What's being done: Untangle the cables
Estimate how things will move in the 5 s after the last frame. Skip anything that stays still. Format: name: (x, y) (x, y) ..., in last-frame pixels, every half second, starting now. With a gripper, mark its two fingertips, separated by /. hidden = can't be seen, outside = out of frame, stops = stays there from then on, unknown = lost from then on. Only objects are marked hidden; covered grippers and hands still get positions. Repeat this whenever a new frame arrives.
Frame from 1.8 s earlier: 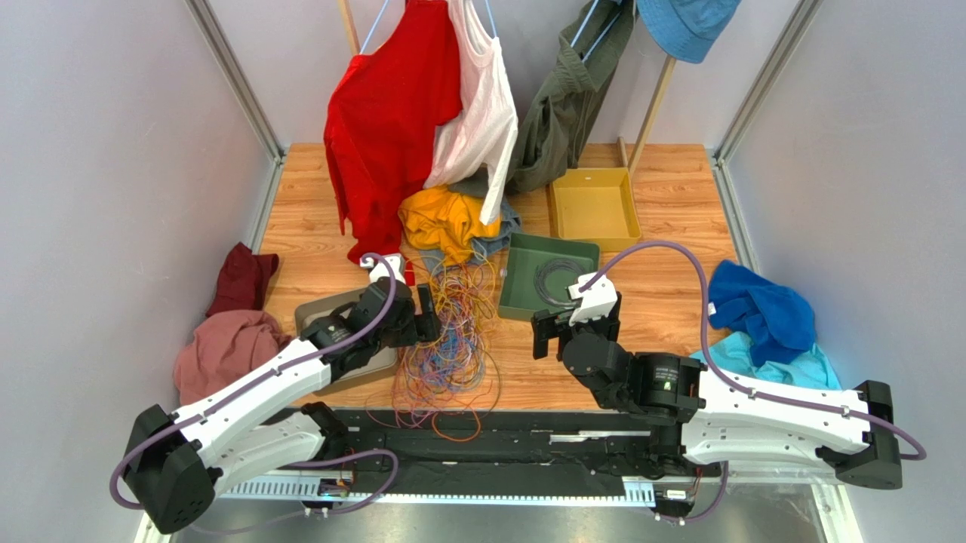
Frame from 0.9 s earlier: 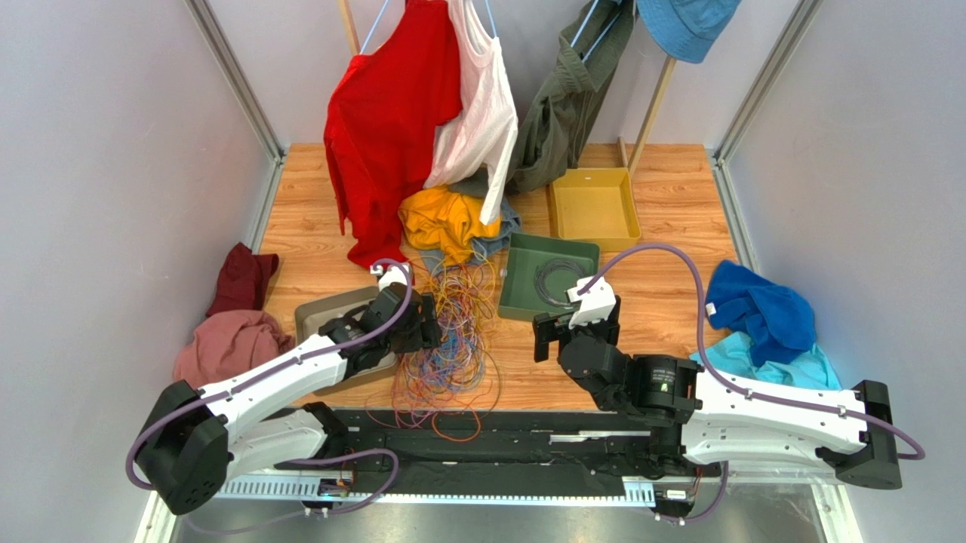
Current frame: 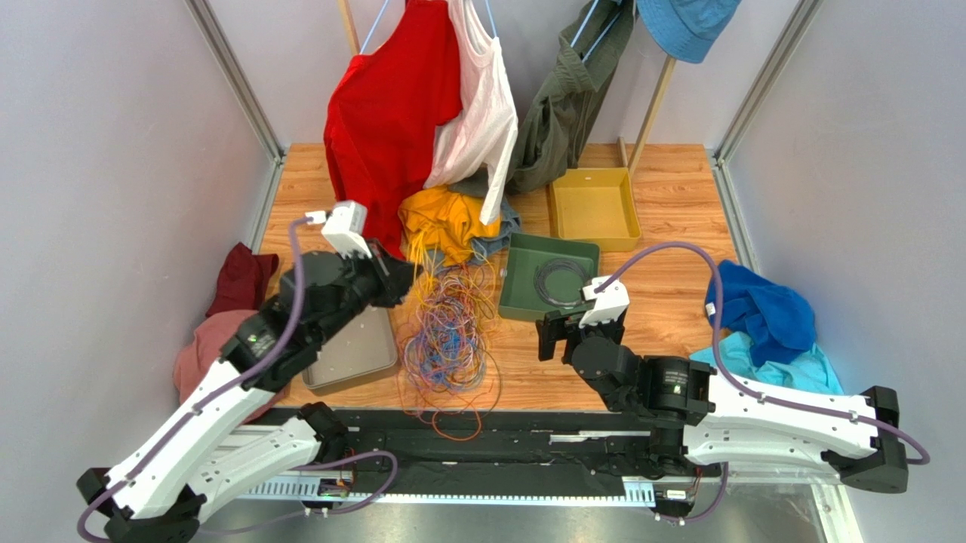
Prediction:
yellow cable: (444, 278) (504, 260) (500, 282) (491, 294) (492, 296) (497, 294) (499, 324) (500, 354) (500, 354) (500, 354) (509, 349)
yellow cable: (454, 293) (496, 272) (493, 291) (488, 303) (489, 305) (491, 306) (502, 341) (512, 377) stops
thin pink cable: (456, 323) (469, 314) (528, 368) (543, 383) stops
robot's left gripper: (422, 268)/(422, 268) (493, 253)/(493, 253) (483, 288)/(483, 288) (485, 301)/(485, 301) (483, 305)/(483, 305) (470, 314)/(470, 314) (453, 322)/(453, 322) (459, 321)/(459, 321) (447, 340)/(456, 344) (445, 347)/(453, 350) (441, 345)/(447, 347)
robot's right gripper: (539, 322)/(583, 313) (553, 322)/(592, 314) (526, 312)/(560, 299) (511, 276)/(546, 271) (501, 268)/(531, 265) (545, 249)/(545, 249) (587, 239)/(589, 239) (529, 294)/(558, 286) (524, 351)/(552, 343) (526, 357)/(537, 354) (527, 326)/(527, 326)

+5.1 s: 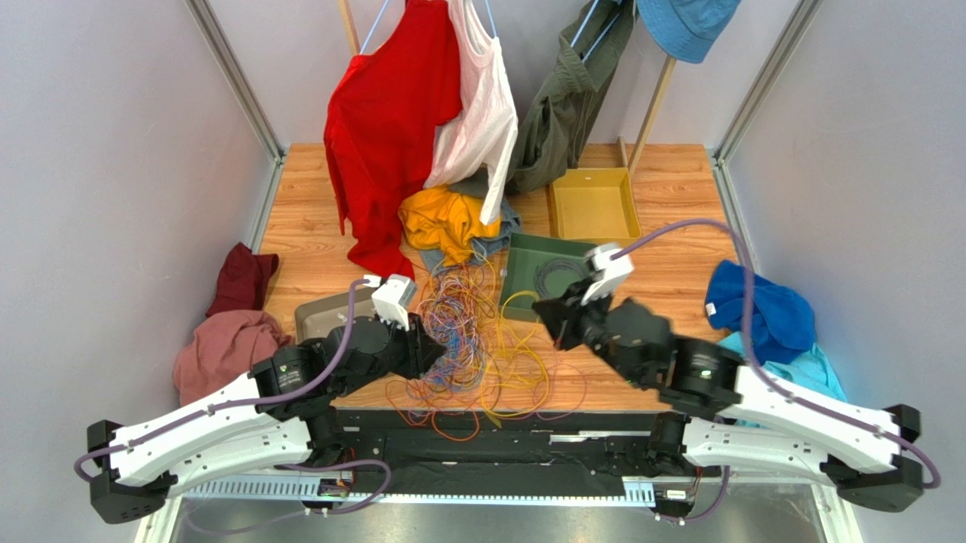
yellow cable: (512, 347) (556, 286) (560, 285) (564, 286) (560, 291) (540, 276) (521, 287) (512, 332) (517, 332) stops
robot's left gripper: (440, 345)/(445, 347) (442, 340)/(450, 344) (450, 342)/(470, 353) (485, 350)/(503, 365) (520, 346)/(530, 357) (492, 280)/(492, 280) (492, 255)/(492, 255) (507, 296)/(507, 296) (528, 291)/(528, 291) (535, 290)/(535, 290) (541, 290)/(541, 290)
robot's right gripper: (536, 303)/(536, 303) (612, 187)/(612, 187) (643, 174)/(643, 174) (628, 184)/(628, 184) (615, 198)/(615, 198) (628, 223)/(628, 223) (567, 275)/(567, 275) (536, 300)/(536, 300) (501, 336)/(507, 330) (496, 349)/(505, 335) (480, 354)/(485, 345)

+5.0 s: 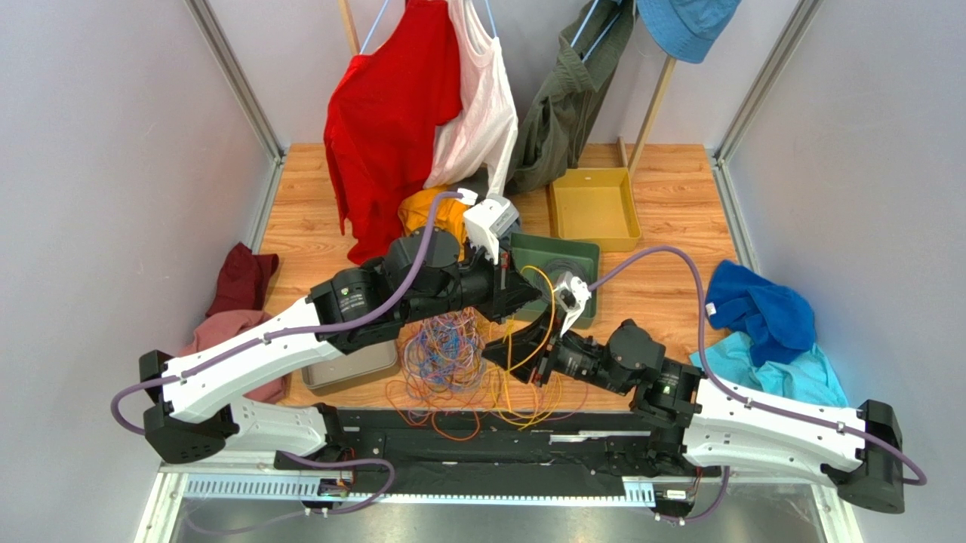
yellow cable: (521, 329) (525, 314) (521, 278) (516, 279) (513, 350) (513, 350) (512, 347) (560, 225) (592, 168) (603, 197) (602, 202)
robot's left gripper: (541, 292)/(541, 292) (463, 291)/(502, 307) (418, 326)/(454, 333) (429, 330)/(455, 338) (434, 301)/(461, 312) (444, 333)/(470, 343) (440, 348)/(465, 357) (433, 348)/(456, 355) (433, 349)/(456, 356) (433, 360)/(456, 366) (440, 365)/(463, 372)
robot's right gripper: (482, 351)/(485, 347) (545, 293)/(545, 293) (595, 174)/(595, 174) (565, 207)/(566, 207) (539, 308)/(566, 296) (524, 344)/(550, 336) (529, 339)/(532, 338) (609, 191)/(609, 191) (645, 124)/(645, 124) (674, 116)/(674, 116) (658, 82)/(658, 82)

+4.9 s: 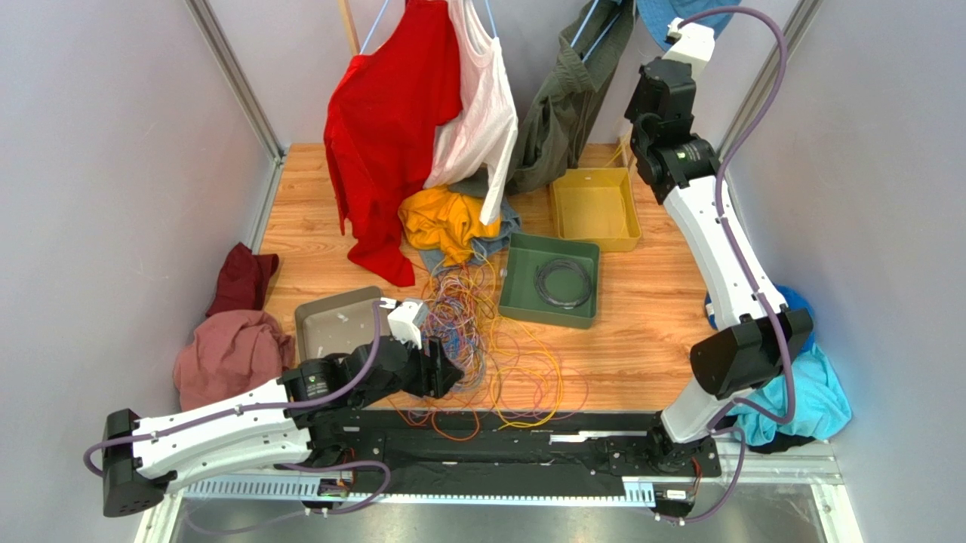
robot's left gripper: (440, 365)/(462, 372) (443, 368)/(466, 374) (448, 372)/(471, 379) (451, 377)/(474, 384) (452, 379)/(474, 386) (454, 379)/(476, 386) (455, 383)/(477, 390) (455, 383)/(477, 390) (456, 382)/(478, 389) (459, 378)/(480, 385) (448, 371)/(470, 377)
robot's right gripper: (657, 90)/(657, 90) (644, 85)/(644, 85) (624, 139)/(624, 139) (612, 195)/(612, 195) (626, 158)/(626, 158) (621, 163)/(621, 163) (622, 160)/(622, 160) (609, 176)/(609, 176) (599, 191)/(621, 198) (604, 170)/(635, 180) (550, 226)/(577, 231)

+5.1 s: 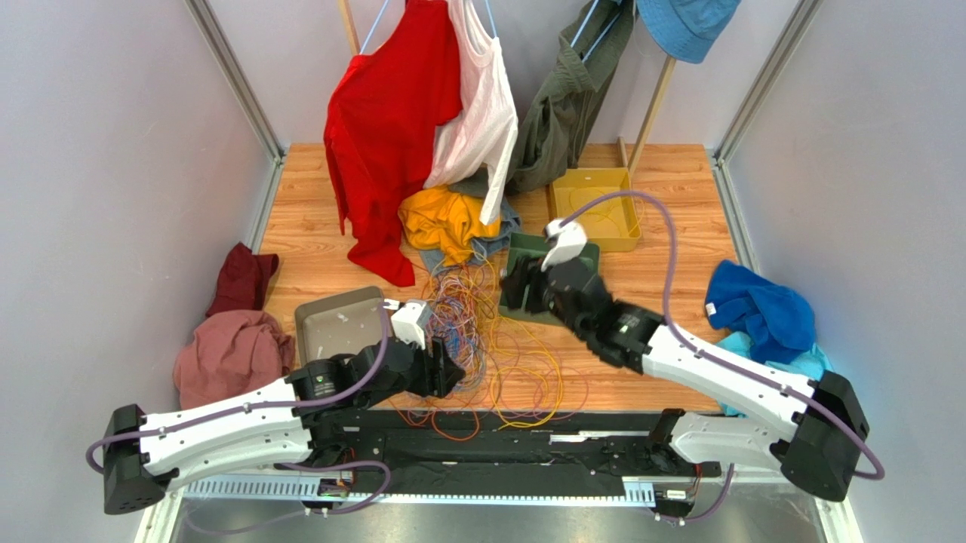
yellow cable: (527, 380) (527, 380) (526, 380) (529, 374) (558, 342) (682, 251) (628, 224) (600, 224) (605, 208) (600, 197) (594, 203)
robot's left gripper: (442, 365)/(464, 371) (435, 371)/(457, 376) (433, 373)/(455, 377) (428, 369)/(450, 372) (426, 352)/(446, 356) (432, 353)/(452, 357) (440, 360)/(458, 364) (440, 369)/(459, 373) (440, 369)/(459, 374) (443, 371)/(463, 376) (449, 373)/(469, 378)
robot's right gripper: (503, 280)/(529, 276) (497, 347)/(519, 339) (488, 340)/(495, 338) (468, 340)/(468, 340) (550, 250)/(550, 250) (735, 95)/(735, 95) (643, 81)/(643, 81) (636, 89)/(636, 89) (631, 46)/(631, 46) (654, 4)/(654, 4) (609, 104)/(609, 104)

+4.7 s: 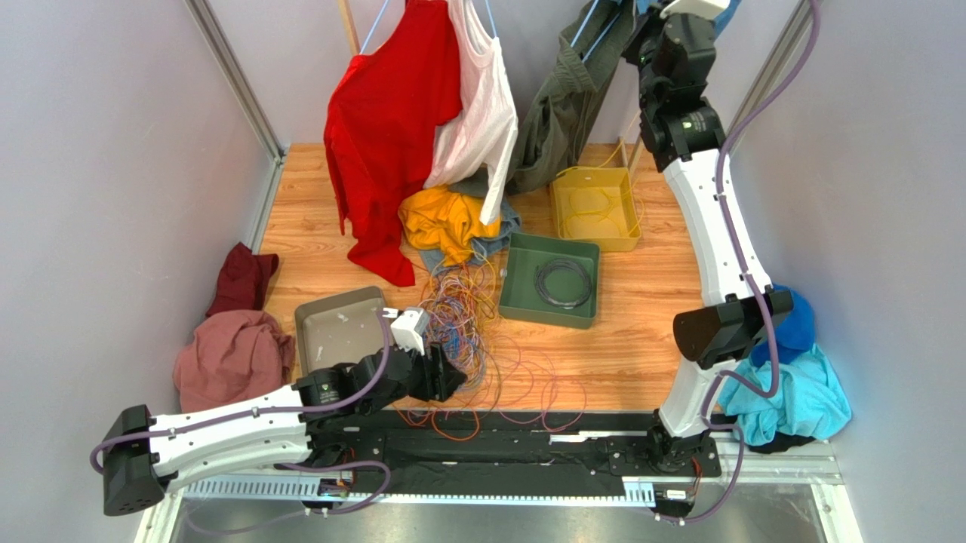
robot's left gripper: (445, 370)/(466, 375) (451, 374)/(471, 379) (453, 377)/(473, 382) (453, 382)/(474, 387) (457, 382)/(478, 387) (458, 379)/(480, 385) (445, 364)/(471, 370) (430, 359)/(457, 364) (466, 360)/(487, 366) (477, 371)/(477, 371) (464, 285)/(464, 285)
robot's right gripper: (646, 17)/(646, 17) (605, 119)/(605, 119) (621, 147)/(621, 147) (627, 110)/(627, 110) (581, 175)/(581, 175) (568, 185)/(592, 192) (563, 209)/(588, 218) (518, 346)/(540, 341) (518, 363)/(539, 357) (531, 365)/(551, 359) (533, 363)/(553, 358)

